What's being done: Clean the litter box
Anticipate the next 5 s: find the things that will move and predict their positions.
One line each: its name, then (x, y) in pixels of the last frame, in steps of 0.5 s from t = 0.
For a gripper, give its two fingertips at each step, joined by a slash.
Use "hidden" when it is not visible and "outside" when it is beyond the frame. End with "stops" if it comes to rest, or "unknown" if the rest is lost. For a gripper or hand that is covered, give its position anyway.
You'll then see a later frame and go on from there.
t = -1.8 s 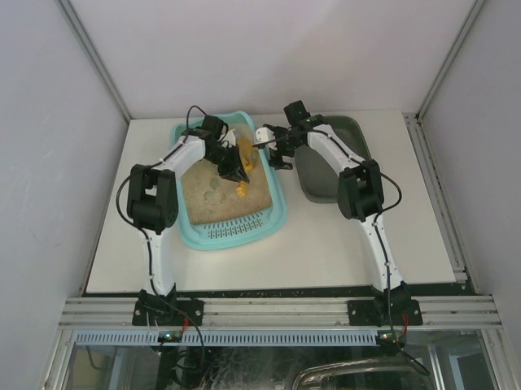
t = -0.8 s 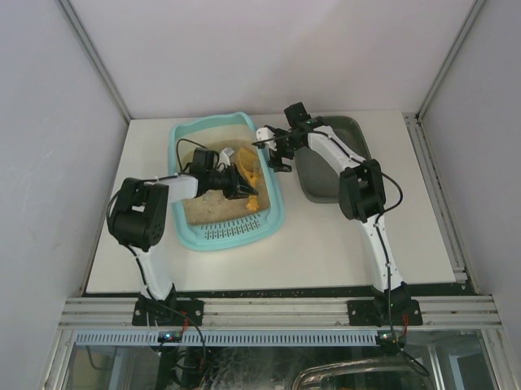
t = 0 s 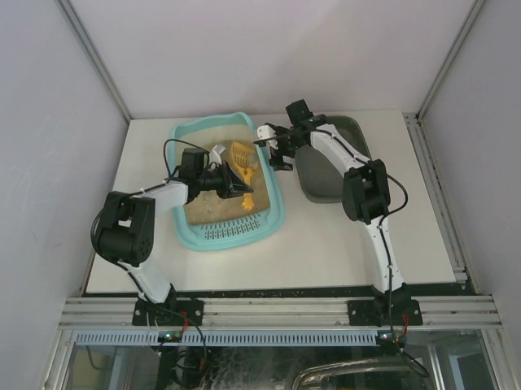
orange litter scoop: (243, 167) (237, 163) (224, 164) (216, 166) (209, 167) (213, 163) (206, 166) (227, 156) (299, 142) (324, 171) (309, 160)
gray litter clump: (252, 159) (245, 153) (231, 154) (223, 155) (214, 162) (220, 158) (212, 161) (230, 153) (303, 138) (352, 178) (356, 192)
robot's left gripper: (252, 191)/(252, 191) (247, 191)/(247, 191) (235, 190)/(235, 190) (234, 190)/(234, 190) (228, 190)/(228, 190) (232, 188)/(232, 188) (227, 189)/(227, 189) (242, 184)/(242, 184) (302, 171)/(302, 171) (319, 196)/(319, 196) (302, 186)/(302, 186)
robot's right gripper: (273, 170)/(270, 146) (274, 171)/(271, 146) (284, 168)/(287, 143) (318, 184)/(332, 164) (341, 221)/(361, 206) (344, 217)/(367, 205) (346, 216)/(370, 204) (348, 218)/(372, 206) (359, 205)/(387, 194) stops

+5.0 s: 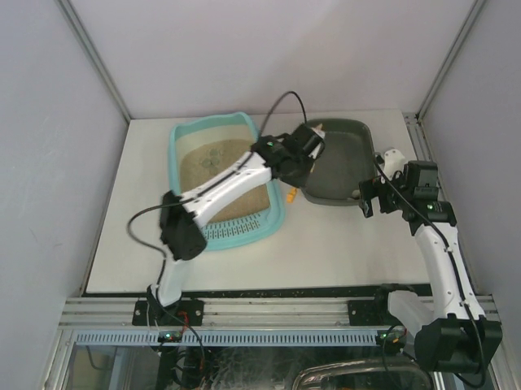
orange litter scoop: (308, 159) (220, 167) (194, 182) (204, 181) (221, 180) (232, 178) (241, 176) (238, 173) (223, 173) (207, 168) (199, 161)
gray litter clump: hidden hidden (213, 184) hidden hidden hidden (247, 172) (244, 168) (229, 165) (212, 162) (206, 157)
robot's left gripper: (299, 183)/(299, 183) (223, 195)/(223, 195) (203, 206)/(203, 206) (214, 208)/(214, 208) (229, 208)/(229, 208) (238, 205)/(238, 205) (246, 200)/(246, 200) (244, 199)/(244, 199) (234, 200)/(234, 200) (228, 197)/(228, 197) (220, 179)/(220, 179)
robot's right gripper: (359, 203)/(387, 192) (303, 167)/(319, 147) (278, 161)/(292, 146) (277, 171)/(291, 158) (277, 177)/(290, 165) (276, 184)/(287, 172) (279, 186)/(290, 174) (280, 184)/(292, 171) (285, 186)/(298, 171) (313, 215)/(328, 200) (329, 215)/(348, 201)

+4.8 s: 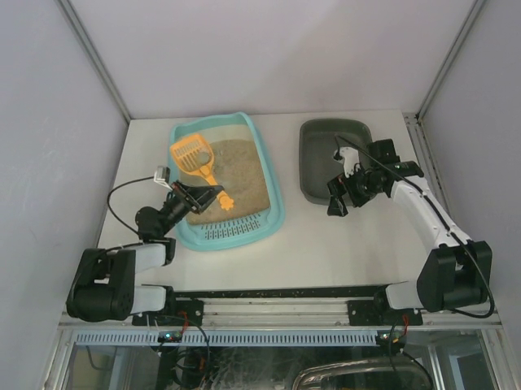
orange litter scoop: (196, 163) (204, 159) (206, 157) (207, 155) (215, 152) (232, 143) (285, 150) (324, 168) (320, 168) (307, 152) (245, 147)
gray litter clump: (204, 158) (210, 155) (213, 153) (213, 150) (221, 147) (238, 138) hidden hidden hidden (341, 192) (341, 193)
robot's left gripper: (221, 186)/(221, 186) (229, 181)/(229, 181) (232, 178)/(232, 178) (217, 178)/(217, 178) (216, 174)/(216, 174) (244, 172)/(244, 172) (313, 165)/(313, 165) (318, 194)/(318, 194) (310, 193)/(310, 193) (304, 183)/(304, 183) (234, 172)/(234, 172)
robot's right gripper: (328, 213)/(346, 199) (333, 212)/(353, 200) (337, 212)/(357, 199) (338, 212)/(358, 199) (338, 212)/(359, 198) (340, 211)/(361, 197) (341, 202)/(364, 187) (345, 199)/(368, 183) (347, 197)/(370, 183) (348, 197)/(372, 182) (350, 203)/(372, 189)

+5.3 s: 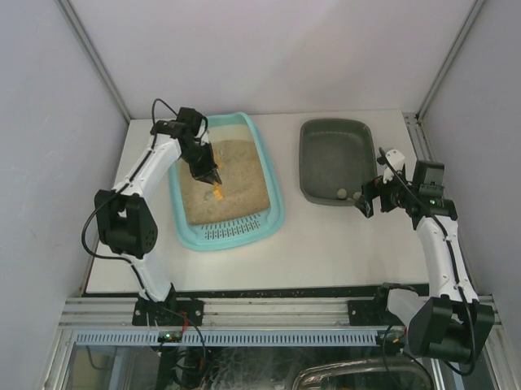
orange litter scoop: (212, 163) (204, 172) (206, 186) (208, 199) (204, 200) (211, 202) (218, 195) (220, 186) (219, 180) (224, 172) (232, 166)
gray litter clump: (208, 196) (208, 196) hidden hidden hidden hidden (229, 180) (228, 177) (227, 170) hidden hidden
robot's left gripper: (220, 183)/(220, 183) (213, 195)/(213, 195) (220, 213)/(220, 213) (214, 225)/(214, 225) (211, 226)/(211, 226) (221, 229)/(221, 229) (230, 217)/(230, 217) (231, 211)/(231, 211) (227, 203)/(227, 203) (228, 193)/(228, 193) (240, 187)/(240, 187)
robot's right gripper: (355, 203)/(378, 190) (345, 200)/(367, 185) (325, 196)/(341, 179) (329, 198)/(345, 182) (330, 199)/(346, 184) (331, 199)/(347, 184) (331, 199)/(347, 185) (333, 198)/(349, 184) (323, 187)/(337, 169) (313, 158)/(316, 133) (296, 175)/(292, 151)

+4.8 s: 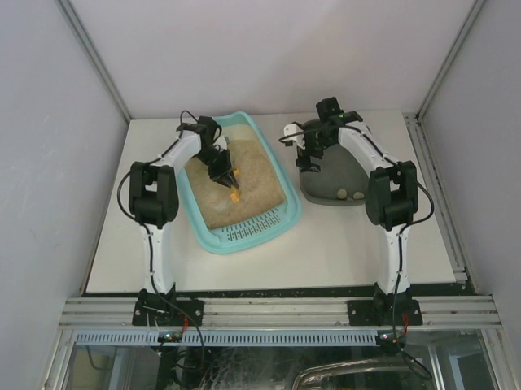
orange litter scoop: (230, 166) (236, 165) (240, 162) (242, 160) (235, 165) (220, 159) (213, 152) (208, 150) (225, 155) (221, 158) (223, 166)
gray litter clump: hidden hidden hidden (247, 150) (238, 151) (226, 156) (219, 150) (213, 148) (229, 154) (225, 156) (228, 164)
robot's left gripper: (237, 188)/(237, 188) (247, 190)/(247, 190) (254, 186)/(254, 186) (252, 186)/(252, 186) (248, 193)/(248, 193) (245, 186)/(245, 186) (237, 181)/(237, 181) (230, 173)/(230, 173) (247, 182)/(247, 182) (241, 185)/(241, 185) (239, 195)/(239, 195)
robot's right gripper: (301, 171)/(298, 146) (295, 185)/(290, 161) (294, 186)/(289, 162) (295, 186)/(290, 161) (300, 189)/(301, 162) (309, 189)/(318, 165) (327, 206)/(340, 188) (337, 213)/(353, 201) (338, 218)/(355, 208) (327, 219)/(342, 203) (311, 221)/(317, 198)

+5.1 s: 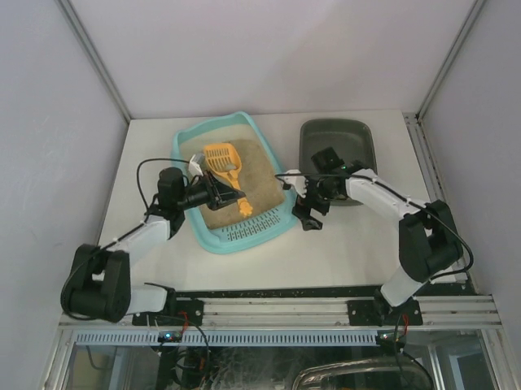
orange litter scoop: (225, 169) (236, 163) (226, 162) (257, 138) (317, 145) (306, 151) (280, 130) (230, 163) (221, 160) (210, 162) (209, 163)
teal litter box: (235, 184) (233, 184) (222, 187) stops
gray litter clump: (230, 167) (242, 160) (233, 159) (262, 135) (327, 143) (347, 162) (344, 146) hidden hidden hidden hidden
robot's left gripper: (244, 194)/(244, 194) (252, 192)/(252, 192) (238, 191)/(238, 191) (268, 160)/(268, 160) (311, 178)/(311, 178) (306, 189)/(306, 189) (269, 144)/(270, 144) (251, 182)/(251, 182) (237, 180)/(237, 180) (227, 184)/(227, 184) (225, 187)/(225, 187)
robot's right gripper: (304, 229)/(309, 205) (292, 230)/(298, 208) (276, 240)/(280, 221) (320, 206)/(326, 186) (351, 212)/(361, 200) (344, 213)/(353, 200) (333, 216)/(343, 201) (306, 173)/(317, 155) (287, 169)/(298, 155) (281, 169)/(293, 155) (278, 167)/(290, 154)

